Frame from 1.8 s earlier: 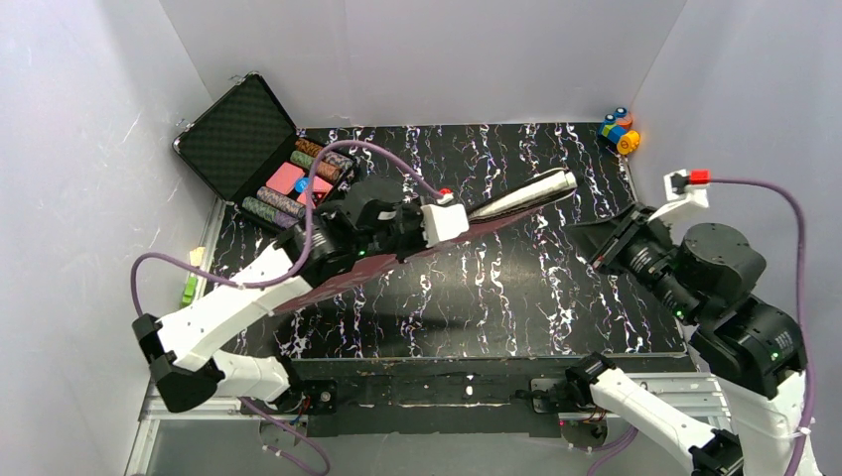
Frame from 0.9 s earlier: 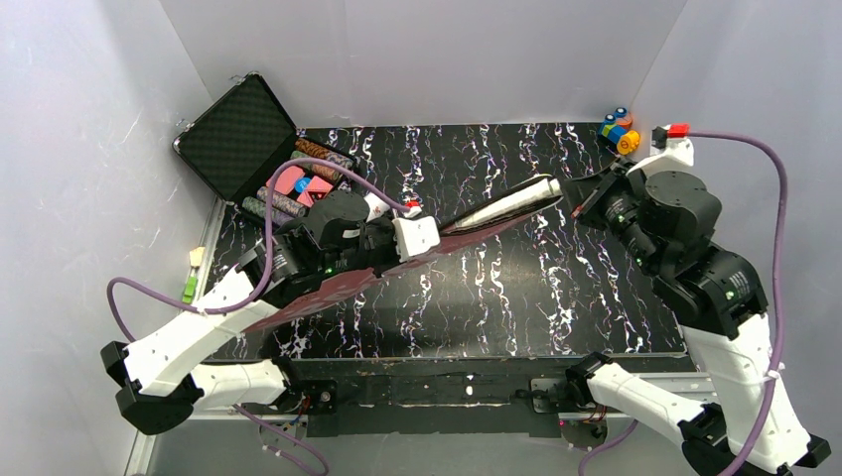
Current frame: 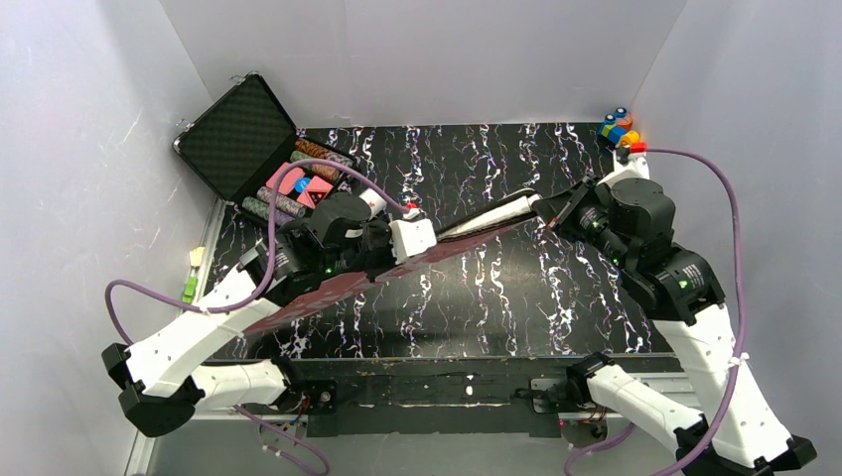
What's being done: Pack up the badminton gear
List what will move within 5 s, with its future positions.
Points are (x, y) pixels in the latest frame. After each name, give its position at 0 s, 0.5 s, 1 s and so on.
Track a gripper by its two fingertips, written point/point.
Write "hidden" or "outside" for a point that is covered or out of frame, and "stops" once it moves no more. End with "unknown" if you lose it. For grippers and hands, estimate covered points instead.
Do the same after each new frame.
pink racket bag: (375, 268) (376, 265) (373, 266) (370, 268) (373, 269) (368, 272) (364, 275) (366, 275) (367, 273) (362, 268) (357, 266)
robot's left gripper: (407, 251)/(408, 251) (413, 241)/(413, 242) (413, 242)/(413, 243) (411, 244)/(411, 245) (411, 249)/(411, 250) (408, 251)/(408, 252) (402, 257)/(402, 258) (411, 249)/(411, 250) (410, 248)/(411, 248) (414, 234)/(415, 235) (413, 231)/(413, 232)
robot's right gripper: (535, 201)/(535, 201) (556, 199)/(556, 199) (558, 182)/(558, 182) (547, 181)/(547, 181) (559, 177)/(559, 177) (543, 190)/(543, 190) (521, 206)/(521, 206) (555, 190)/(555, 190) (489, 224)/(500, 226) (434, 245)/(444, 246) (422, 223)/(431, 226)

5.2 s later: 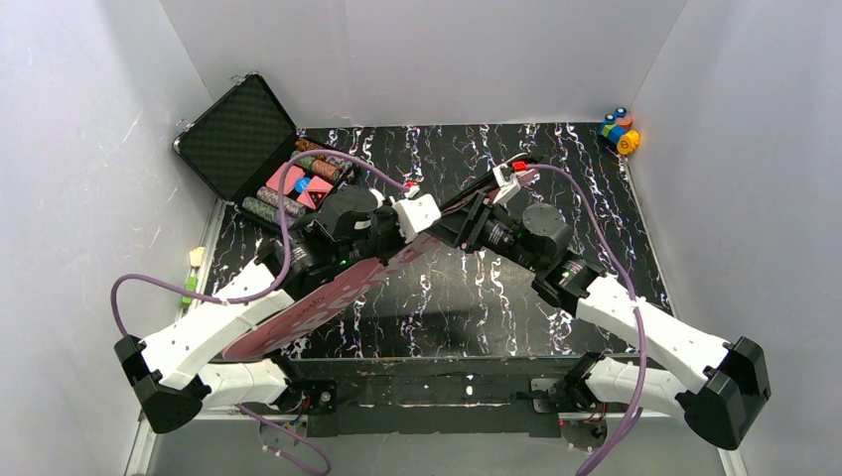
pink racket bag: (357, 266) (355, 266) (357, 267) (361, 269) (367, 271) (371, 272) (387, 267) (422, 258) (435, 251) (445, 269) (451, 280)
robot's left gripper: (413, 231)/(414, 232) (410, 231)/(411, 231) (412, 233)/(412, 233) (413, 235)/(413, 236) (414, 240)/(414, 241) (412, 244)/(412, 245) (454, 229)/(455, 229) (502, 233)/(502, 234) (503, 242)/(502, 244) (478, 186)/(487, 220) (309, 150)/(343, 161)
robot's right gripper: (421, 223)/(429, 225) (420, 223)/(420, 223) (437, 219)/(437, 219) (491, 199)/(491, 199) (537, 192)/(537, 192) (555, 187)/(556, 188) (590, 174)/(597, 187) (631, 177)/(640, 192) (630, 179)/(639, 194) (604, 175)/(625, 201) (554, 191)/(579, 205)

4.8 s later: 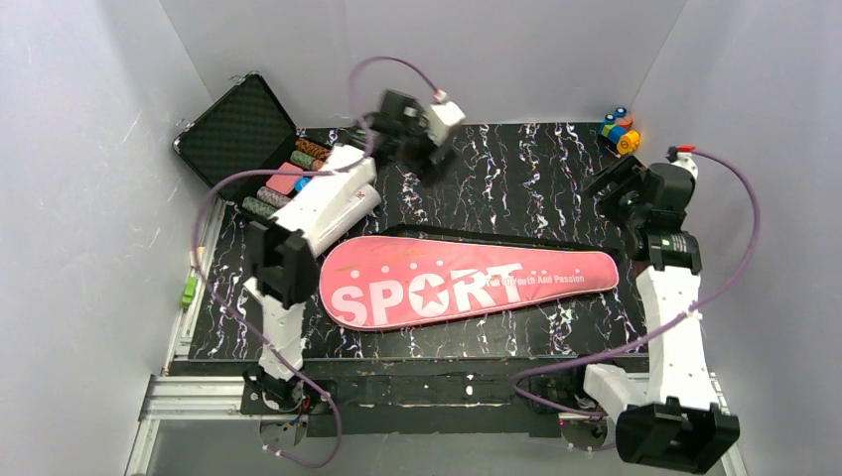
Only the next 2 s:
robot's left gripper: (421, 149)/(442, 177) (299, 200)/(332, 205) (293, 238)/(325, 240) (293, 234)/(326, 236) (294, 229)/(327, 231)
robot's right gripper: (585, 178)/(609, 202) (550, 211)/(581, 222) (563, 232)/(596, 241) (561, 236)/(595, 244) (567, 223)/(600, 231)

